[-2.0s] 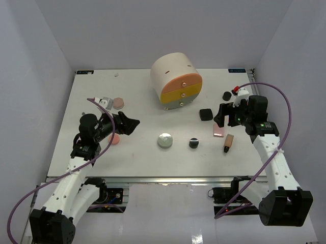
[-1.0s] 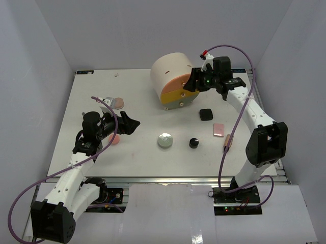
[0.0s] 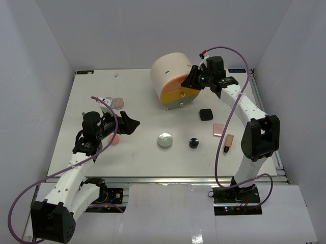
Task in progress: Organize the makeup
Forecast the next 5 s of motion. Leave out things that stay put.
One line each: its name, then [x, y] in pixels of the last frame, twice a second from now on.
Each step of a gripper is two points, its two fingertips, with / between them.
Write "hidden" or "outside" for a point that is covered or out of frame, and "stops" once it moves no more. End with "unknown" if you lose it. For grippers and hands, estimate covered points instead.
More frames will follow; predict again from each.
orange drawer: [181, 82] [183, 86] [185, 91] stops
black jar with shiny lid: [194, 143] [194, 143] [194, 143] [194, 143] [194, 143] [194, 143] [194, 143] [194, 143] [194, 143] [192, 143] [185, 113]
robot's left gripper: [127, 119]/[139, 122] [127, 119]/[139, 122] [127, 119]/[139, 122] [126, 119]/[139, 122] [126, 119]/[139, 122] [132, 121]/[143, 124] [145, 133]/[157, 137] [141, 132]/[154, 137] [140, 131]/[154, 136] stops
robot's right gripper: [181, 85]/[185, 86] [184, 89]/[186, 90] [189, 102]/[192, 102] [188, 101]/[196, 101] [185, 102]/[196, 101] [189, 118]/[197, 108] [195, 144]/[200, 129] [193, 150]/[199, 137] [191, 150]/[197, 138] [190, 147]/[193, 139] [183, 124]/[184, 114]

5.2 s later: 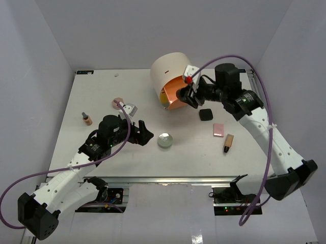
black jar with shiny lid: [182, 95] [179, 92] [177, 89] [178, 93] stops
small matte black jar: hidden hidden hidden hidden [227, 96] [227, 96] [227, 96] [227, 96] [226, 97] [221, 93] [206, 80]
robot's right gripper: [180, 99]/[184, 89] [176, 88]/[181, 81] [175, 91]/[180, 84] [173, 91]/[181, 82] [215, 71]/[228, 68] [221, 91]/[236, 94] [222, 93]/[235, 95] [222, 94]/[232, 97] [223, 98]/[231, 100] [218, 94]/[227, 91] [203, 80]/[211, 76]

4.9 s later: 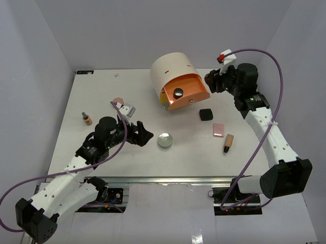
orange drawer: [185, 91] [185, 91] [185, 91] [185, 91] [185, 91] [182, 85] [181, 82] stops
small matte black jar: [209, 79] [196, 85] [196, 93] [196, 94] [196, 94] hidden hidden hidden hidden hidden hidden
robot's right gripper: [206, 81]/[215, 76] [193, 86]/[201, 81] [189, 86]/[200, 76] [190, 119]/[189, 114] [185, 112]/[185, 111] [177, 94]/[178, 91] [175, 96]/[177, 88] [182, 105]/[190, 96] [179, 99]/[188, 98] [179, 94]/[183, 94] [180, 95]/[183, 95]

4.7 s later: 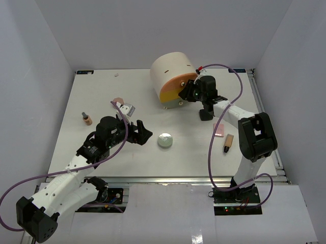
yellow drawer: [181, 93] [183, 97] [184, 98] stops
round pink puff: hidden hidden hidden hidden hidden [114, 139] [114, 139] [127, 127] [139, 117] hidden hidden
robot's left gripper: [139, 127]/[152, 133] [138, 127]/[152, 133] [138, 127]/[152, 132] [137, 128]/[151, 132] [125, 139]/[138, 134] [107, 146]/[119, 135] [108, 146]/[119, 136] [110, 143]/[118, 136] [146, 110]/[157, 109] [167, 96]/[178, 97] [165, 92]/[181, 95]
robot's right gripper: [179, 94]/[183, 95] [184, 100]/[187, 100] [187, 107]/[191, 107] [184, 108]/[195, 106] [189, 132]/[193, 119] [196, 133]/[200, 119] [197, 133]/[201, 119] [198, 132]/[202, 118] [202, 130]/[207, 116] stops

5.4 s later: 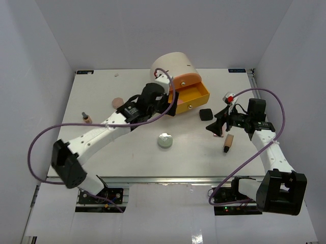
pink rectangular palette: [219, 130] [219, 130] [219, 130] [219, 130] [220, 128] [223, 119] [212, 95] [200, 93] [192, 91] [193, 93] [192, 96]
robot's left gripper: [159, 100]/[176, 105] [134, 119]/[151, 125] [131, 118]/[148, 123] [131, 118]/[148, 123] [131, 118]/[148, 123] [131, 118]/[148, 123] [132, 119]/[149, 124] [133, 119]/[150, 124] [133, 119]/[150, 124] [134, 119]/[150, 125] [136, 120]/[152, 126]
robot's right gripper: [206, 127]/[214, 116] [216, 128]/[230, 126] [213, 129]/[228, 129] [210, 132]/[226, 131] [215, 130]/[224, 129] [222, 119]/[232, 117] [209, 94]/[217, 89] [197, 92]/[204, 87] [191, 93]/[197, 89] [191, 94]/[198, 91] [190, 95]/[200, 90]

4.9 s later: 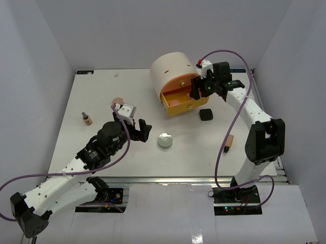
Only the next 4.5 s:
robot's left gripper: [135, 119]/[151, 125] [144, 124]/[158, 132] [154, 137]/[168, 143] [160, 135]/[174, 141] [159, 134]/[173, 140] [158, 137]/[171, 143] [161, 133]/[175, 139] [176, 92]/[191, 97] [170, 89]/[184, 94] [168, 93]/[184, 98]
robot's right gripper: [190, 95]/[200, 90] [195, 99]/[207, 87] [204, 130]/[213, 119] [206, 130]/[214, 118] [207, 129]/[215, 117] stops

